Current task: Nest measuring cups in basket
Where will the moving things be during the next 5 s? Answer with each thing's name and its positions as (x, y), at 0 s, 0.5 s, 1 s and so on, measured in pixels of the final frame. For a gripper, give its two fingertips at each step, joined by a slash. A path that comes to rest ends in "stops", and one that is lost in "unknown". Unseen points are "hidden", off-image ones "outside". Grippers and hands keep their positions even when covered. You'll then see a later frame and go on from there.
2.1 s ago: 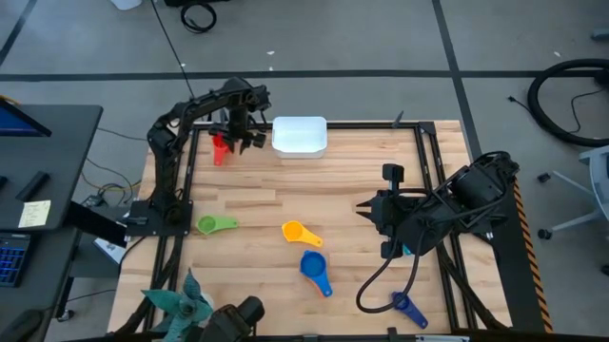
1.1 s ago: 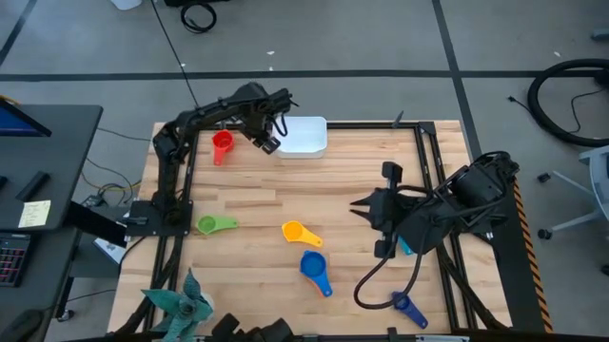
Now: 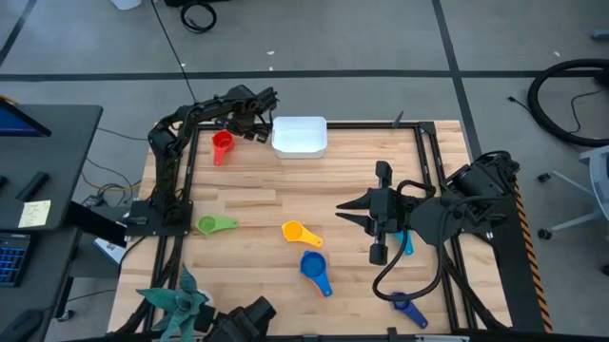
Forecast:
red measuring cup: (222, 145) (220, 145) (219, 145) (218, 144) (218, 144) (219, 144) (219, 142) (222, 139) (239, 135) (258, 148) (275, 175)
robot's left gripper: (237, 134)/(244, 136) (225, 140)/(232, 142) (226, 138)/(233, 140) (224, 138)/(231, 141) (224, 137)/(230, 139) (225, 136)/(232, 138) (229, 138)/(230, 139) (235, 142)/(236, 142) (254, 135)/(254, 135) (274, 147)/(274, 148) (297, 173)/(297, 173)
robot's right gripper: (337, 214)/(337, 208) (340, 211)/(340, 205) (341, 210)/(341, 203) (340, 210)/(341, 203) (339, 210)/(340, 203) (338, 215)/(339, 208) (338, 215)/(339, 208) (338, 214)/(338, 208) (335, 194)/(336, 187) (379, 181)/(380, 175) (420, 170)/(420, 164)

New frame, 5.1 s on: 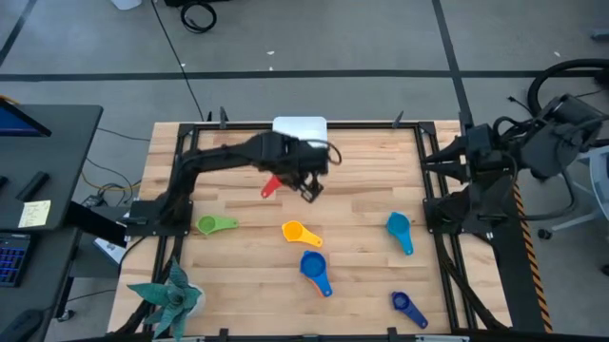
red measuring cup: (278, 181) (273, 205) (285, 237) (300, 263) (310, 275) (306, 279) (309, 276) (312, 274) stops
robot's left gripper: (298, 180)/(298, 181) (295, 204)/(296, 205) (299, 225)/(300, 226) (319, 249)/(320, 249) (320, 261)/(321, 261) (320, 264)/(321, 264) (319, 265)/(322, 265) (324, 266)/(328, 266) (325, 267)/(328, 267) (321, 252)/(321, 252) (297, 257)/(297, 257)
robot's right gripper: (421, 169)/(421, 163) (415, 167)/(416, 162) (423, 162)/(423, 157) (437, 160)/(436, 156) (436, 163)/(435, 159) (436, 165)/(435, 161) (436, 165)/(435, 161) (438, 169)/(436, 165) (439, 174)/(437, 169) (425, 195)/(423, 191) (360, 223)/(360, 223)

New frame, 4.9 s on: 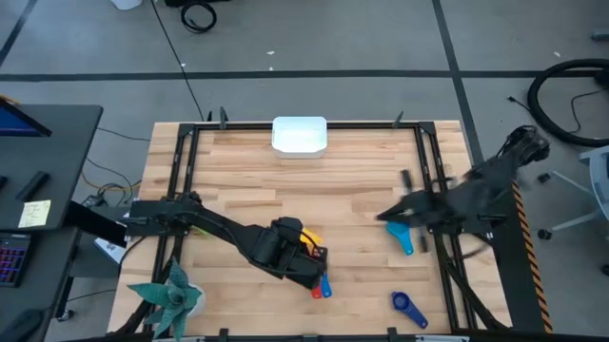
robot's left gripper: (299, 252)/(300, 252) (281, 274)/(281, 274) (273, 287)/(274, 287) (273, 288)/(274, 288) (273, 288)/(273, 288) (283, 272)/(284, 272) (292, 255)/(292, 256) (292, 254)/(292, 255) (288, 262)/(289, 263) stops
robot's right gripper: (376, 219)/(376, 218) (330, 255)/(330, 255) (315, 275)/(315, 275) (310, 262)/(310, 262) (310, 252)/(310, 252) (349, 208)/(349, 208) (396, 208)/(396, 207) (399, 200)/(399, 193) (401, 207)/(406, 199) (406, 215)/(412, 209) (401, 225)/(405, 219)

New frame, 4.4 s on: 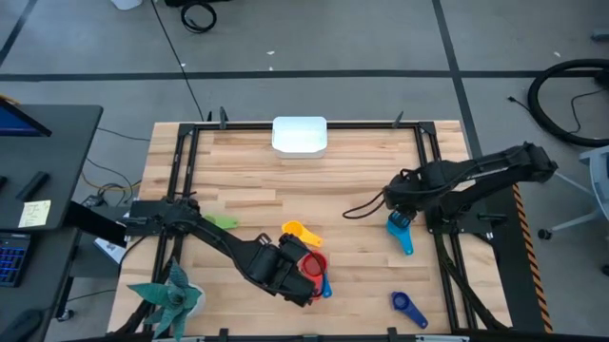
teal measuring cup: (401, 230) (404, 231) (407, 233) (406, 234) (405, 234) (399, 230) (393, 226) (386, 222) (360, 232) (333, 242) (316, 254)
robot's left gripper: (288, 264)/(288, 264) (288, 264)/(288, 264) (289, 264)/(289, 264) (289, 264)/(289, 264) (292, 266)/(293, 267) (292, 266)/(293, 267) (292, 266)/(293, 267) (287, 259)/(288, 259) (295, 232)/(295, 233) (262, 191)/(262, 192) (226, 191)/(226, 192)
robot's right gripper: (404, 212)/(410, 206) (400, 225)/(404, 219) (405, 231)/(408, 226) (398, 229)/(401, 223) (393, 232)/(397, 227) (394, 233)/(399, 229) (395, 230)/(396, 229) (373, 230)/(373, 230) (363, 235)/(364, 234) (332, 239)/(332, 238) (298, 254)/(299, 254)

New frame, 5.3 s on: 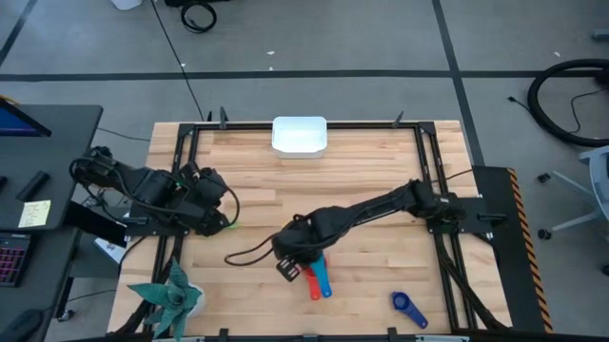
robot's left gripper: (223, 194)/(224, 195) (224, 193)/(224, 194) (224, 193)/(224, 194) (224, 193)/(224, 194) (221, 201)/(222, 202) (229, 228)/(230, 229) (263, 264)/(264, 264) (283, 279)/(283, 279) (288, 287)/(288, 287) (301, 289)/(302, 290) (307, 290)/(307, 291)
robot's right gripper: (301, 264)/(302, 264) (313, 270)/(314, 270) (308, 274)/(309, 273) (306, 276)/(311, 270) (297, 276)/(302, 270) (320, 242)/(324, 234) (342, 248)/(345, 240) (363, 242)/(366, 234) (350, 266)/(352, 259) (342, 274)/(344, 268) (337, 287)/(338, 282)

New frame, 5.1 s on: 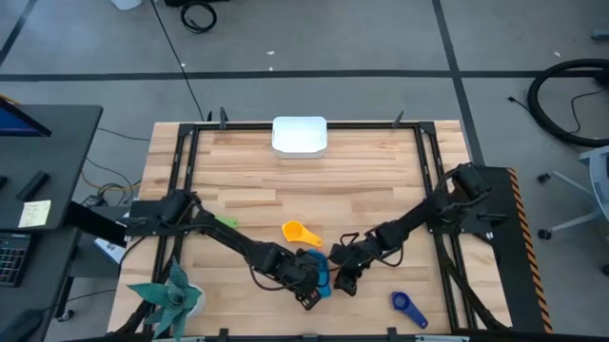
robot's left gripper: (309, 289)/(309, 290) (315, 287)/(315, 287) (311, 286)/(312, 286) (279, 282)/(280, 283) (278, 266)/(278, 267) (277, 258)/(278, 259) (281, 245)/(282, 249) (287, 238)/(286, 246) (294, 238)/(292, 245) stops
robot's right gripper: (335, 289)/(336, 284) (325, 287)/(326, 282) (333, 290)/(334, 285) (351, 282)/(351, 277) (347, 263)/(347, 257) (346, 267)/(345, 262) stops

